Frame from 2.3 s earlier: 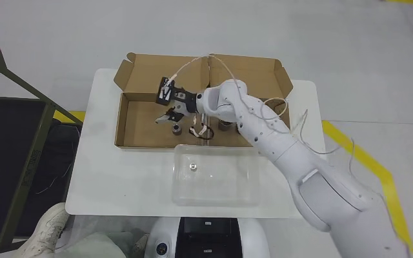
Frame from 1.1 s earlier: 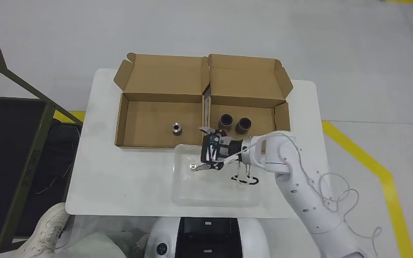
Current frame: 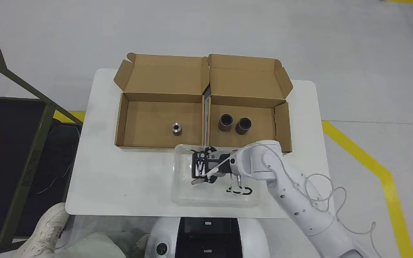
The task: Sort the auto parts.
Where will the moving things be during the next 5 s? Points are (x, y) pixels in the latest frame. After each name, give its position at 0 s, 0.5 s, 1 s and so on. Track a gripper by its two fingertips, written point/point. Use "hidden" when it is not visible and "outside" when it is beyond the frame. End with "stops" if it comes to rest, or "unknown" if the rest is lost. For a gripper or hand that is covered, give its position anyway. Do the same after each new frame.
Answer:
small metal part with yellowish cap: hidden hidden hidden hidden hidden (182, 165) (184, 147) (187, 118) (206, 100) (210, 97) (204, 97)
robot's right gripper: (193, 185)/(195, 147) (194, 184)/(196, 152) (193, 179)/(195, 153) (190, 175)/(191, 158) (187, 168)/(187, 165) (184, 167)/(184, 163) (173, 158)/(172, 154) (178, 121)/(178, 117) (206, 100)/(206, 96) stops

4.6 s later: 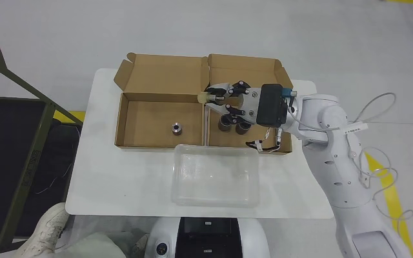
small metal part with yellowish cap: (210, 97) (202, 97) (195, 97) (192, 101) (188, 105) (185, 108) (186, 112) (182, 115) (179, 119) (180, 123) (181, 123)
robot's right gripper: (206, 99)/(207, 95) (206, 99)/(207, 95) (190, 94)/(191, 91) (185, 91)/(186, 88) (179, 100)/(180, 98) (181, 109)/(182, 107) (183, 112)/(185, 110) (181, 119)/(188, 108) (177, 115)/(185, 103) (167, 108)/(174, 94) (168, 100)/(175, 84)

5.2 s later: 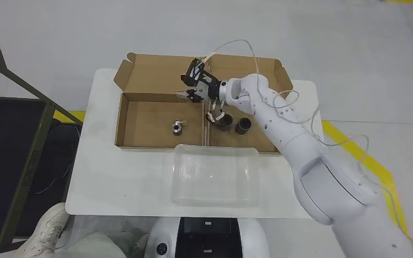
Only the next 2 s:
robot's right gripper: (175, 96)/(184, 77) (195, 105)/(214, 71) (230, 118)/(258, 84) (259, 125)/(297, 95) (269, 128)/(312, 100)

